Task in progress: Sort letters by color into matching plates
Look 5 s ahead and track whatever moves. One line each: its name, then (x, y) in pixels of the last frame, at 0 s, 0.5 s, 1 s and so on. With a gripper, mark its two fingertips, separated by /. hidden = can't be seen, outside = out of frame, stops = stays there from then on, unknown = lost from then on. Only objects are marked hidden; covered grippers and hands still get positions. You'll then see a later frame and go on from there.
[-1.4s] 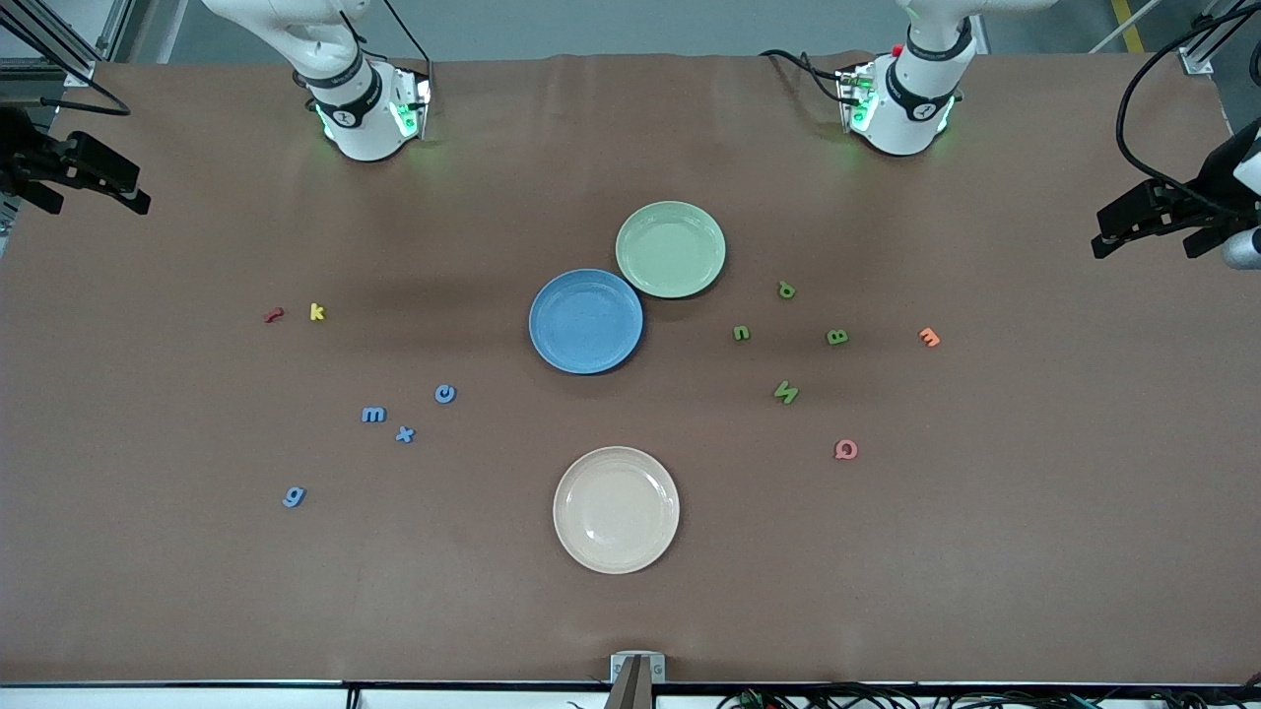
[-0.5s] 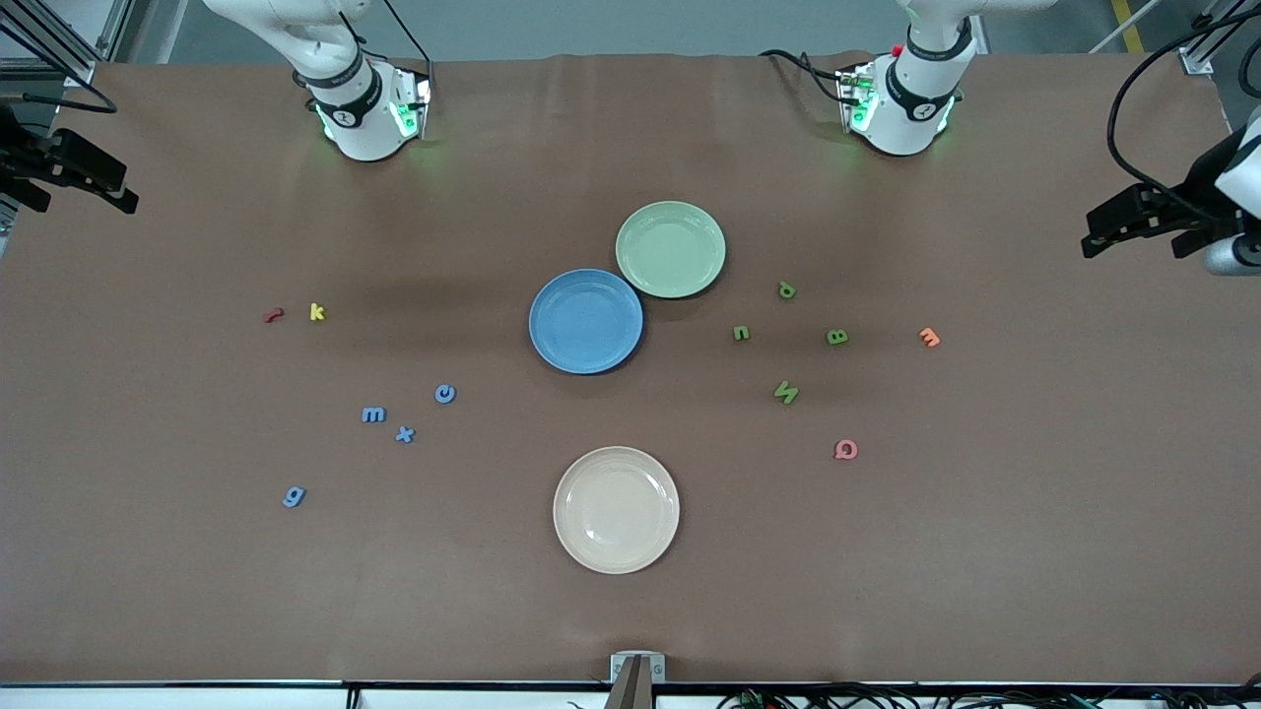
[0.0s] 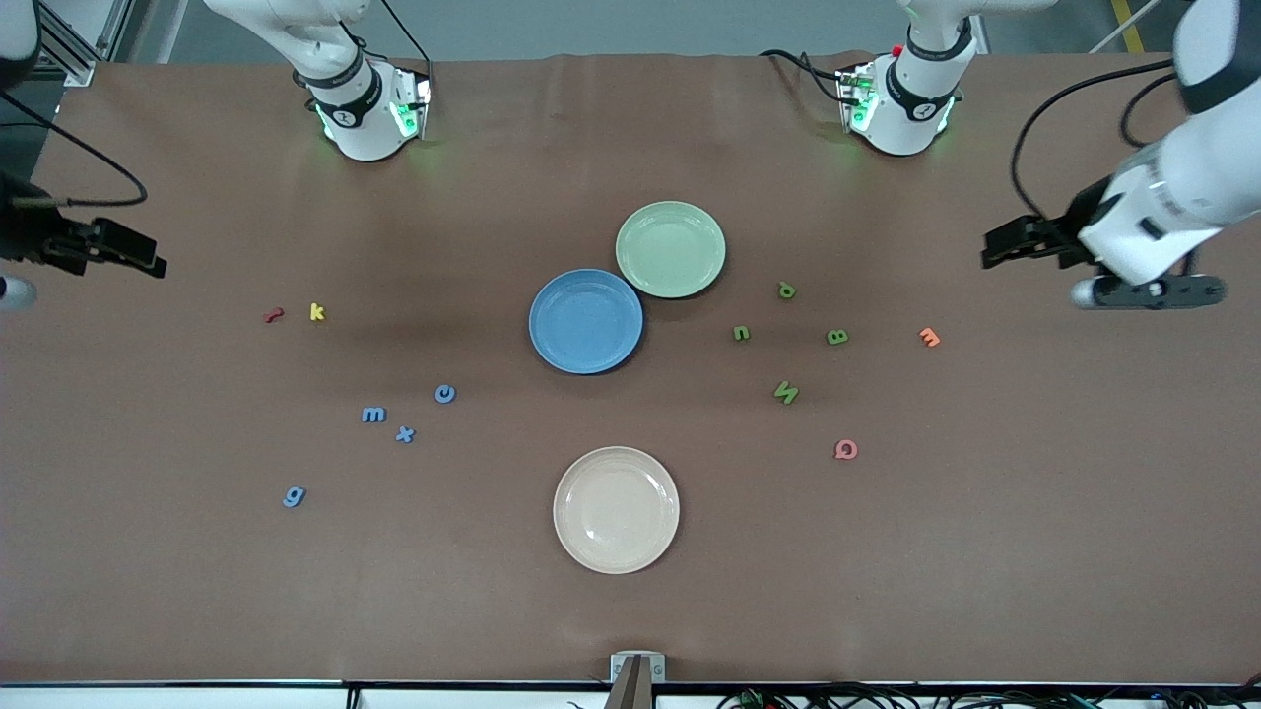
robot's left gripper: (983, 264)/(1053, 263) (882, 295)/(943, 286) (837, 310)/(889, 296) (820, 328)/(869, 318) (816, 337)/(862, 328) (813, 342)/(856, 334) (819, 343)/(848, 337) (825, 344)/(842, 340) (823, 347)/(840, 343) (785, 321)/(803, 316) (719, 275)/(737, 270)
robot's right gripper: (90, 269)/(163, 271) (121, 334)/(186, 339) (209, 430)/(264, 436) (255, 460)/(301, 472) (278, 478)/(321, 492) (275, 490)/(311, 501) (279, 494)/(307, 502) (286, 497)/(300, 501) (300, 491)/(315, 495) (412, 435)/(426, 442) (536, 361)/(548, 370)

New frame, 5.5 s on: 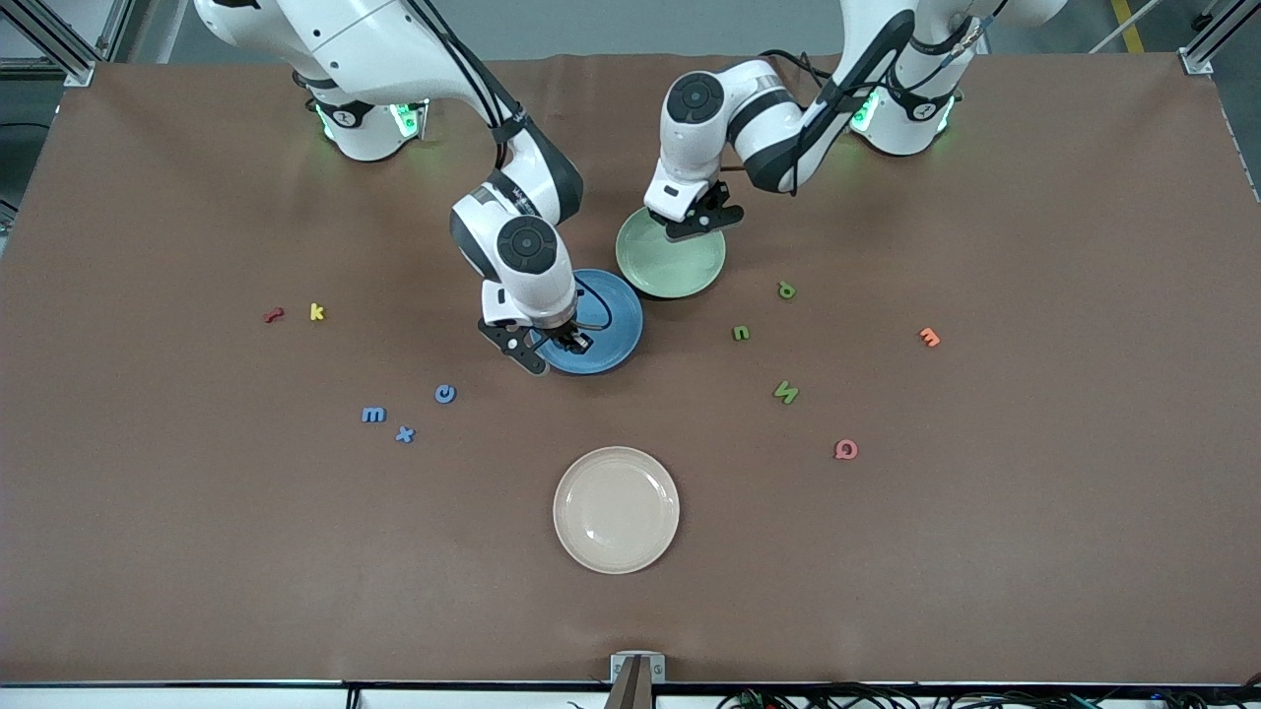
robot's left gripper: (676, 227)/(694, 222) (663, 217)/(680, 213) (660, 221)/(677, 217) (663, 229)/(680, 225) (651, 240)/(689, 230) (676, 280)/(721, 269) (721, 290)/(767, 281) (742, 287)/(787, 279) (754, 287)/(799, 282) (765, 294)/(809, 289) (765, 290)/(803, 286)
robot's right gripper: (556, 336)/(568, 344) (554, 327)/(577, 345) (505, 347)/(550, 372) (377, 409)/(431, 413) (337, 427)/(385, 422) (338, 429)/(378, 425) (345, 424)/(384, 419) (353, 415)/(391, 412) (356, 413)/(393, 410) (365, 413)/(386, 411) (385, 400)/(406, 400)

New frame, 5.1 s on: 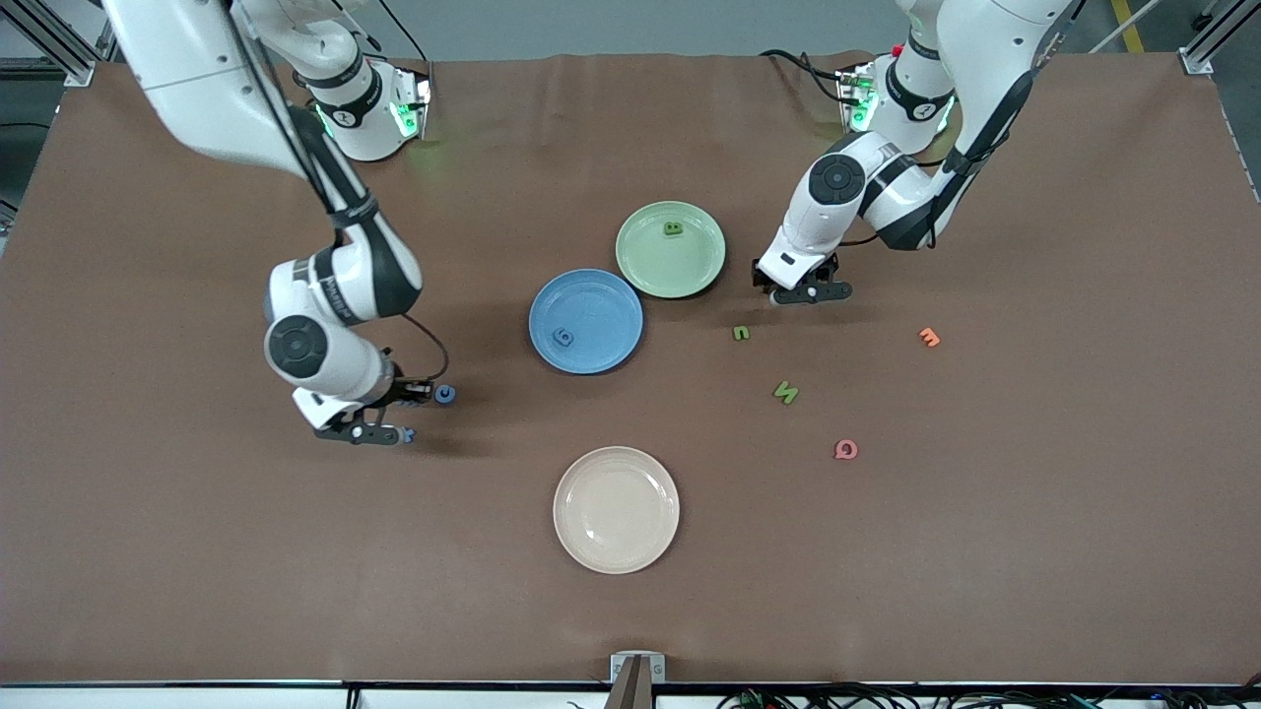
blue letter m: (408, 400) (529, 340) (593, 302) (592, 315) stops
robot's left gripper: (766, 290)/(802, 286) (768, 290)/(792, 288) (773, 292)/(789, 290) (774, 294)/(789, 293) (767, 291)/(783, 289) (724, 266)/(740, 263) (700, 242)/(715, 239) (692, 235)/(708, 233) (685, 234)/(702, 232) (673, 249)/(716, 240) (708, 303)/(752, 292)
robot's right gripper: (400, 394)/(421, 396) (512, 333)/(532, 341) (577, 291)/(596, 301) (576, 295)/(609, 314) (522, 335)/(570, 350) (448, 381)/(499, 389) (411, 403)/(454, 407) (421, 398)/(461, 401) (425, 393)/(463, 395) (426, 393)/(458, 395) (434, 394)/(452, 395)

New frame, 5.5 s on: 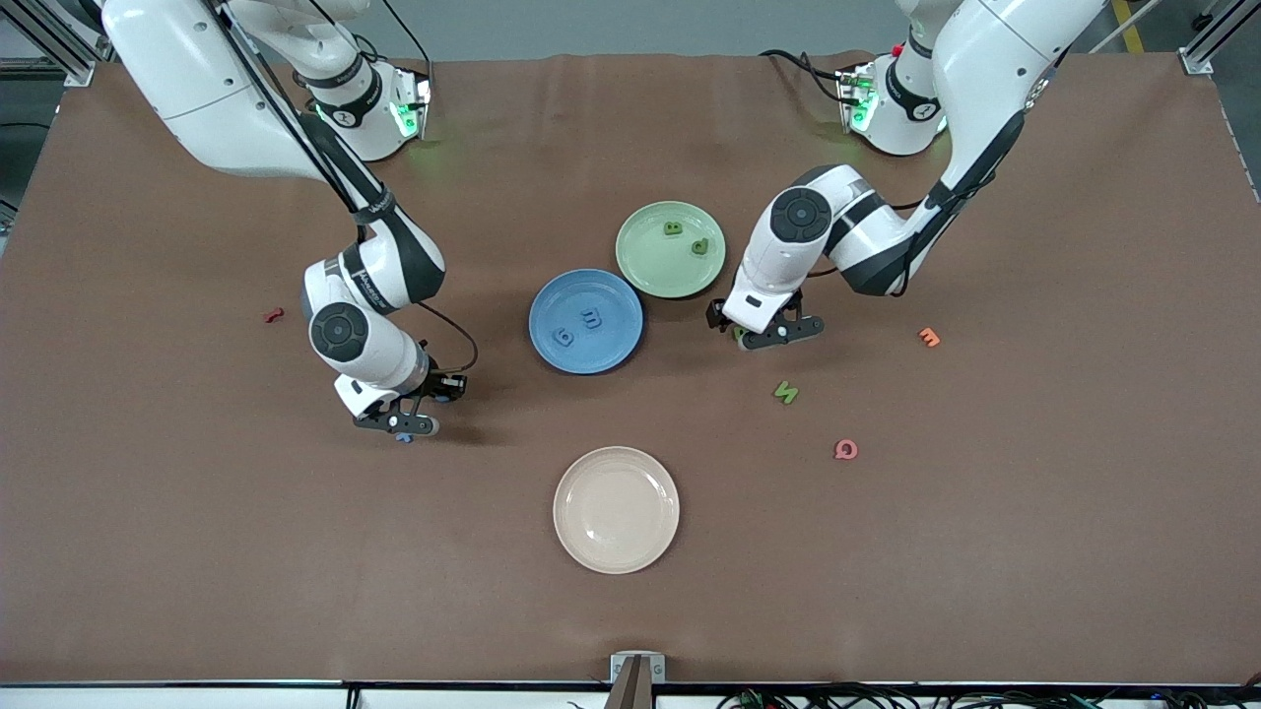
blue round letter G: (445, 394) (501, 368) (579, 327) (610, 314) (617, 316) stops
robot's left gripper: (722, 328)/(767, 317) (718, 330)/(761, 322) (720, 338)/(754, 331) (727, 340)/(743, 337) (734, 343)/(747, 340) (721, 316)/(735, 312) (691, 284)/(704, 280) (667, 261)/(680, 257) (646, 248)/(659, 244) (637, 247)/(663, 239) (640, 274)/(686, 260)
robot's right gripper: (435, 392)/(453, 394) (484, 365)/(503, 370) (560, 320)/(577, 328) (597, 301)/(613, 310) (605, 306)/(623, 315) (591, 298)/(634, 321) (565, 325)/(611, 344) (483, 381)/(532, 396) (400, 413)/(446, 431) (380, 422)/(425, 437) (380, 426)/(423, 437)

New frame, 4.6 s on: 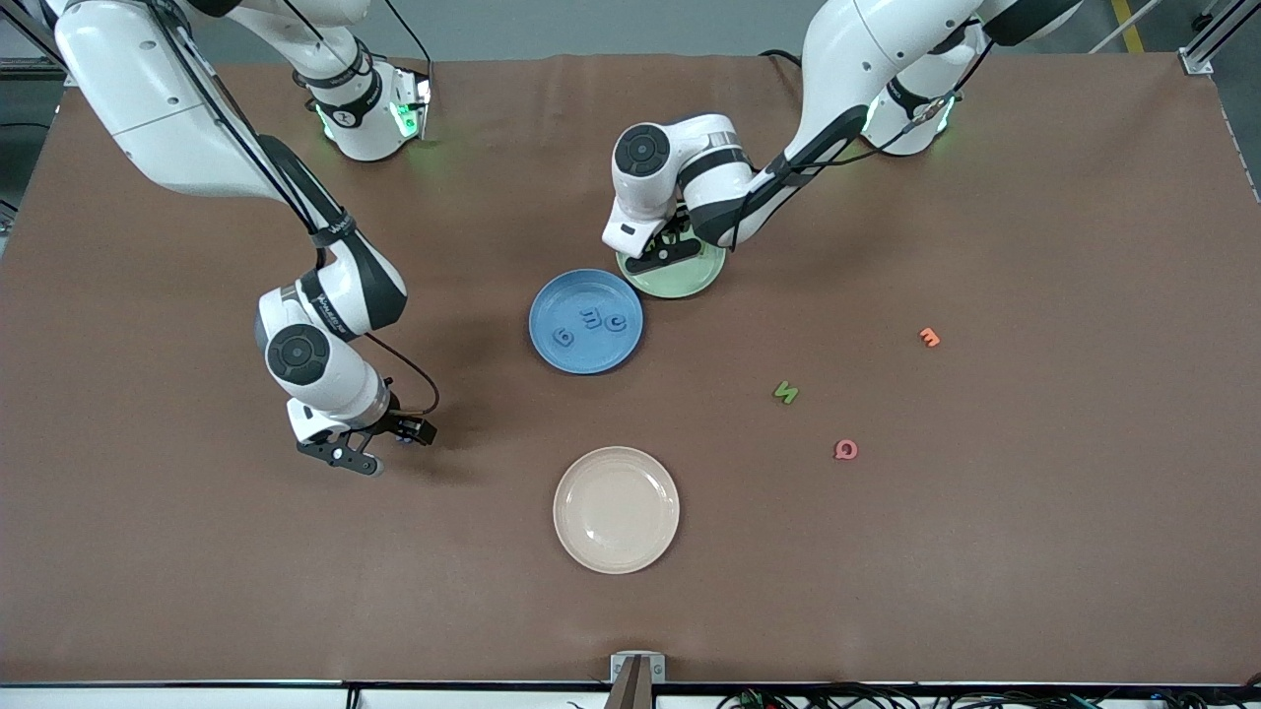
blue letter x: (404, 433) (404, 433) (404, 433) (404, 433) (404, 433) (404, 433) hidden hidden (563, 296) (560, 302) (560, 305)
robot's left gripper: (634, 249)/(667, 239) (648, 283)/(695, 270) (703, 322)/(753, 309) (754, 367)/(804, 352) (764, 383)/(811, 369) (765, 389)/(811, 376) (768, 398)/(811, 385) (771, 399)/(799, 391) (774, 400)/(795, 393) (776, 401)/(797, 394) (737, 363)/(758, 356)
robot's right gripper: (379, 425)/(424, 439) (382, 426)/(423, 437) (391, 428)/(421, 436) (392, 428)/(420, 436) (395, 430)/(417, 436) (401, 431)/(414, 435) (465, 389)/(479, 395) (533, 319)/(546, 327) (555, 278)/(567, 286) (554, 289)/(566, 297) (550, 291)/(568, 302)

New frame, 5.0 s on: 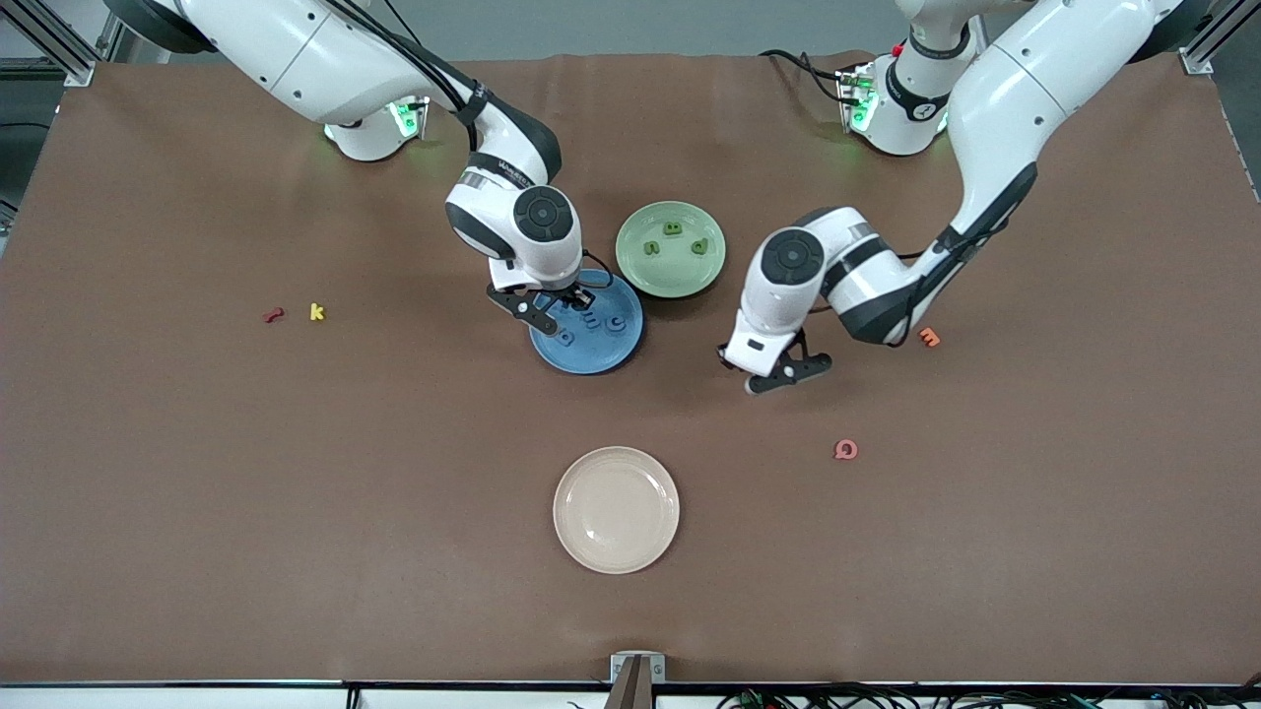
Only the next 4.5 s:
robot's left gripper: (741, 367)/(763, 359) (685, 309)/(706, 302) (663, 273)/(684, 266) (660, 267)/(687, 259) (654, 275)/(700, 260) (719, 297)/(771, 282) (806, 321)/(863, 305) (879, 373)/(934, 351) (912, 390)/(967, 370) (904, 408)/(961, 391)
robot's right gripper: (550, 291)/(567, 302) (539, 282)/(581, 307) (505, 312)/(551, 335) (493, 320)/(540, 342) (455, 335)/(507, 350) (336, 371)/(394, 375) (191, 346)/(260, 347) (97, 299)/(175, 304) (60, 267)/(144, 273) (40, 267)/(124, 273)

